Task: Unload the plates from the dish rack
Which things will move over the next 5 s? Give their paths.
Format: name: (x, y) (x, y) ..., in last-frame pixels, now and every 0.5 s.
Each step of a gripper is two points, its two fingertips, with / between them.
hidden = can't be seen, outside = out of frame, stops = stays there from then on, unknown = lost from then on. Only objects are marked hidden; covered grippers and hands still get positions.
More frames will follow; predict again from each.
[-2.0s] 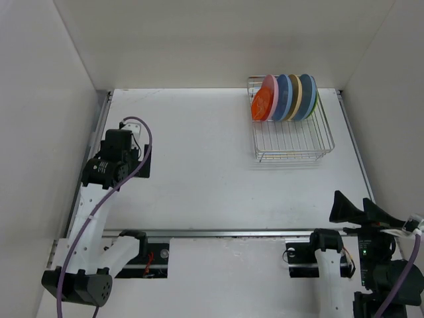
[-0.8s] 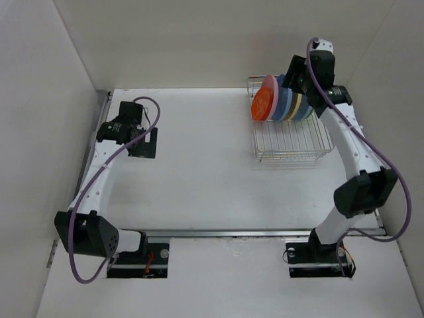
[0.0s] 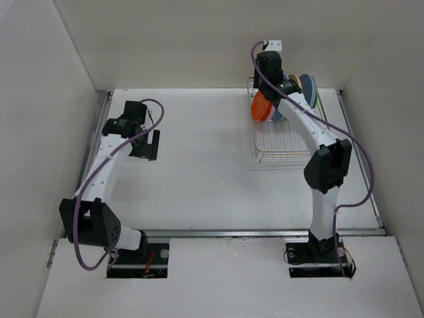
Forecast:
small orange plate: (262, 104) (262, 104) (262, 104) (263, 104) hidden (208, 111) (180, 143) (183, 147) (183, 146) (183, 150) (165, 144)
robot's left gripper: (123, 155)/(149, 158) (124, 155)/(150, 158) (125, 155)/(152, 159) (126, 156)/(152, 159) (130, 155)/(155, 160) (153, 141)/(176, 146) (169, 146)/(183, 148) (157, 140)/(177, 145) (172, 147)/(173, 147) (173, 157)/(175, 157) (155, 151)/(157, 150)
robot's right gripper: (261, 79)/(269, 79) (265, 96)/(273, 96) (263, 106)/(272, 105) (269, 105)/(269, 105) (279, 84)/(279, 84) (223, 111)/(223, 111) (194, 139)/(195, 139) (198, 143)/(199, 143) (198, 141)/(199, 141) (200, 142)/(210, 139) (246, 99)/(265, 104)

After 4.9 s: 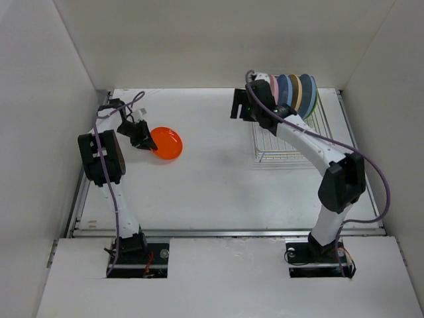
pink plate: (268, 98) (268, 98) (268, 98) (267, 90) (248, 80) (204, 177) (202, 186) stops
blue plate: (281, 98) (281, 98) (281, 98) (281, 99) (281, 99) (281, 99) (281, 99) hidden (281, 99) (282, 98) (272, 78)
robot's left gripper: (157, 149)/(158, 149) (154, 156)/(162, 150) (148, 156)/(159, 150) (145, 154)/(157, 147) (141, 150)/(154, 144) (134, 153)/(148, 149) (129, 156)/(145, 153) (98, 156)/(123, 158) (103, 158)/(127, 158) stops
robot's right gripper: (233, 111)/(252, 113) (267, 89)/(285, 96) (271, 98)/(277, 100) (287, 95)/(289, 95) (249, 78)/(251, 78) (218, 170)/(219, 170) (218, 167)/(230, 161) (262, 96)/(285, 97) (282, 98)/(291, 99) (295, 99)/(296, 99) (294, 72)/(295, 72)

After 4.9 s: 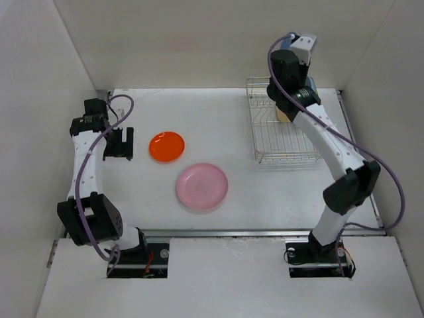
blue plate: (284, 62) (216, 158) (200, 186) (199, 191) (199, 191) (199, 191) (199, 191) (199, 191) (199, 191) hidden hidden
yellow plate: (290, 99) (290, 99) (290, 99) (290, 99) (290, 99) (289, 99) (289, 90) (262, 94) (211, 157) (201, 188) (199, 190)
robot's left gripper: (106, 158)/(130, 158) (106, 158)/(130, 158) (106, 158)/(130, 158) (106, 159)/(130, 159) (107, 159)/(131, 159) (110, 160)/(133, 159) (113, 158)/(136, 158) (112, 158)/(136, 158) (110, 161)/(135, 162) (111, 165)/(136, 166) (111, 165)/(136, 167)
robot's right gripper: (304, 72)/(305, 72) (219, 150)/(220, 149) (212, 176)/(213, 175) (215, 176)/(226, 168) (266, 90)/(287, 92) (289, 89)/(301, 92) (303, 98)/(303, 98) (309, 64)/(310, 64) (224, 155)/(224, 155) (216, 176)/(216, 175) (210, 174)/(223, 166)

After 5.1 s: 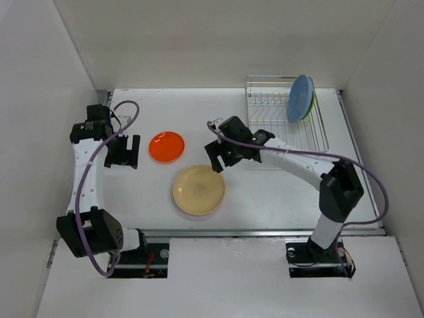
blue plate: (299, 98) (299, 98) (299, 98) (301, 77) (246, 104) (196, 173) (198, 186) stops
robot's left gripper: (111, 165)/(136, 167) (113, 166)/(137, 167) (115, 167)/(138, 168) (116, 167)/(140, 167) (114, 165)/(139, 166) (118, 167)/(142, 168) (127, 172)/(149, 175) stops
robot's right gripper: (214, 168)/(229, 158) (299, 71)/(322, 78) (306, 92)/(314, 94) (319, 87)/(321, 87) (276, 78)/(277, 77) (210, 161)/(211, 161) (208, 171)/(215, 166) (214, 164)/(232, 153) (303, 82)/(318, 87) (308, 99)/(317, 102) (317, 99)/(317, 99)

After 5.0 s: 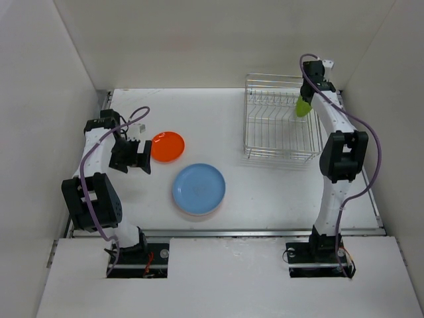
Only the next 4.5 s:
small green plate: (305, 100) (272, 75) (183, 155) (168, 160) (163, 152) (159, 141) (164, 144) stops
robot's left gripper: (128, 171)/(150, 172) (134, 161)/(156, 162) (141, 154)/(161, 156) (152, 156)/(154, 156) (151, 154)/(152, 154) (148, 141)/(149, 141) (146, 153)/(157, 148) (134, 148)/(148, 144) (77, 149)/(105, 140) (73, 154)/(101, 143)
robot's right gripper: (317, 99)/(317, 99) (290, 77)/(290, 77) (199, 148)/(199, 148) (183, 151)/(183, 151) (180, 147)/(187, 144) (196, 133)/(207, 131) (202, 140)/(213, 136) (224, 141)/(241, 138) (283, 139)/(307, 146) (298, 144)/(321, 153)

